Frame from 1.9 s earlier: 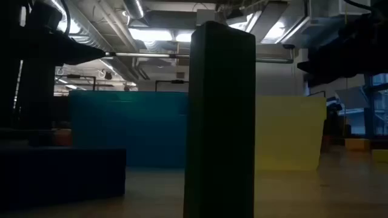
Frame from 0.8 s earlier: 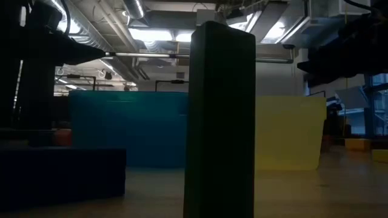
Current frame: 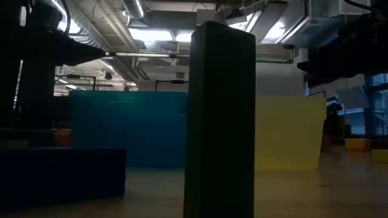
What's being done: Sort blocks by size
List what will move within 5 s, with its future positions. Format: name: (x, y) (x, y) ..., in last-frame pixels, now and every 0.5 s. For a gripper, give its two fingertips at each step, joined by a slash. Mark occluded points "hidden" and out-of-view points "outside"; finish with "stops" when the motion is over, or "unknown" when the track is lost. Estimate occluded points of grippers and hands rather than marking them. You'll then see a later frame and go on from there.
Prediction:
red block: (64, 137) (64, 137) (64, 137) (64, 137) (64, 137) (64, 137) (64, 137) (64, 137) (74, 132) (114, 110) (154, 88)
robot's left gripper: (105, 54)/(103, 53) (102, 31)/(103, 27) (114, 48)/(112, 43) (102, 76)/(93, 69) (90, 100)/(82, 95) (95, 116)/(81, 115) (80, 128)/(63, 129) (77, 139)/(57, 141) (82, 138)/(70, 140) (118, 87)/(110, 86) (162, 85)/(160, 85)
robot's right gripper: (306, 56)/(297, 65) (306, 55)/(297, 65) (306, 56)/(297, 65) (306, 55)/(297, 66) (306, 52)/(297, 64) (306, 52)/(297, 64) (306, 52)/(297, 64) (306, 52)/(297, 64) (306, 50)/(297, 62) (305, 37)/(297, 50) (312, 27)/(303, 41)

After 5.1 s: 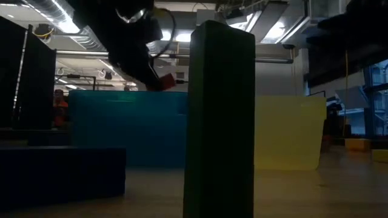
yellow block: hidden hidden hidden hidden hidden hidden hidden (314, 85) (284, 86) (234, 87) (184, 88)
robot's left gripper: (162, 89)/(161, 90) (170, 103)/(170, 105) (169, 102)/(171, 104) (169, 102)/(171, 104) (168, 102)/(170, 104) (168, 102)/(170, 104) (169, 102)/(171, 103) (173, 88)/(175, 89) (154, 60)/(157, 59) (126, 69)/(133, 68) (90, 85)/(102, 85)
robot's right gripper: (317, 22)/(307, 37) outside/(324, 21) (341, 13)/(322, 39) (369, 57)/(354, 81) outside/(372, 109) outside outside (361, 110)/(347, 108) (249, 64)/(244, 63) (187, 82)/(188, 80) (176, 87)/(178, 85)

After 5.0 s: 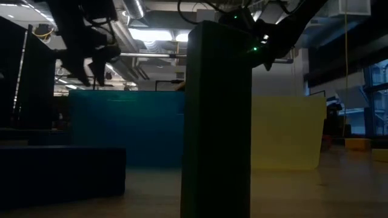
robot's left gripper: (90, 85)/(102, 85) (77, 88)/(91, 89) (70, 101)/(85, 104) (71, 110)/(86, 113) (68, 123)/(83, 127) (66, 131)/(78, 135) (71, 132)/(79, 134) (91, 116)/(99, 115) (147, 90)/(152, 85) (173, 87)/(178, 80) (174, 100)/(178, 94)
robot's right gripper: (176, 87)/(178, 85) (182, 84)/(188, 78) (215, 58)/(219, 51) (247, 55)/(251, 48) (263, 73)/(267, 70) (272, 80)/(274, 77) (274, 83)/(277, 82) (265, 88)/(267, 88) (252, 104)/(251, 104) (244, 105)/(241, 104) (240, 109)/(238, 105)

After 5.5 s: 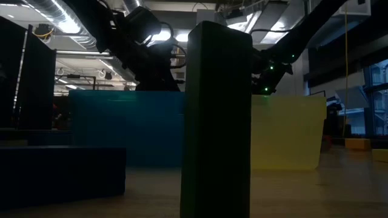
robot's right gripper: (240, 124)/(239, 119) (241, 126)/(240, 120) (242, 125)/(243, 119) (240, 123)/(249, 122) (241, 134)/(251, 133) (236, 134)/(245, 134) (236, 134)/(246, 134) (235, 129)/(245, 129) (237, 130)/(246, 130) (233, 133)/(243, 133) (239, 137)/(243, 137)

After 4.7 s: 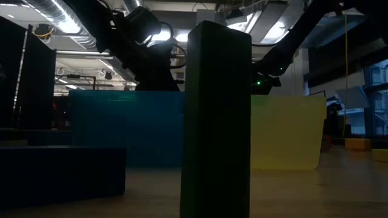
robot's left gripper: (173, 101)/(178, 95) (173, 101)/(178, 95) (173, 101)/(178, 95) (173, 101)/(178, 95) (173, 100)/(178, 94) (174, 100)/(179, 94) (174, 100)/(179, 94) (174, 100)/(179, 94) (165, 68)/(167, 65) (149, 72)/(152, 69) (149, 71)/(152, 69)
robot's right gripper: (234, 133)/(242, 133) (239, 138)/(242, 137) (239, 123)/(239, 123) (276, 110)/(277, 110) (277, 109)/(278, 109) (284, 120)/(284, 120) (261, 114)/(261, 114) (246, 92)/(247, 92) (248, 101)/(253, 101) (249, 120)/(260, 123) (247, 132)/(258, 133)

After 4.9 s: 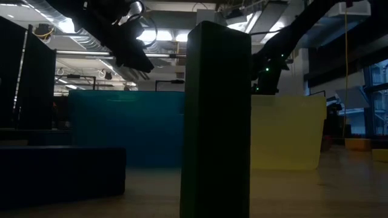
robot's left gripper: (149, 71)/(152, 69) (149, 71)/(152, 69) (149, 72)/(152, 69) (147, 72)/(149, 72) (146, 72)/(147, 74) (145, 91)/(144, 94) (140, 115)/(138, 118) (141, 115)/(138, 117) (145, 124)/(141, 127) (144, 127)/(141, 130) (144, 131)/(140, 135)
robot's right gripper: (248, 131)/(260, 132) (249, 136)/(254, 136) (248, 126)/(250, 126) (241, 87)/(243, 87) (225, 77)/(227, 77) (222, 72)/(225, 74) (234, 76)/(236, 77) stops

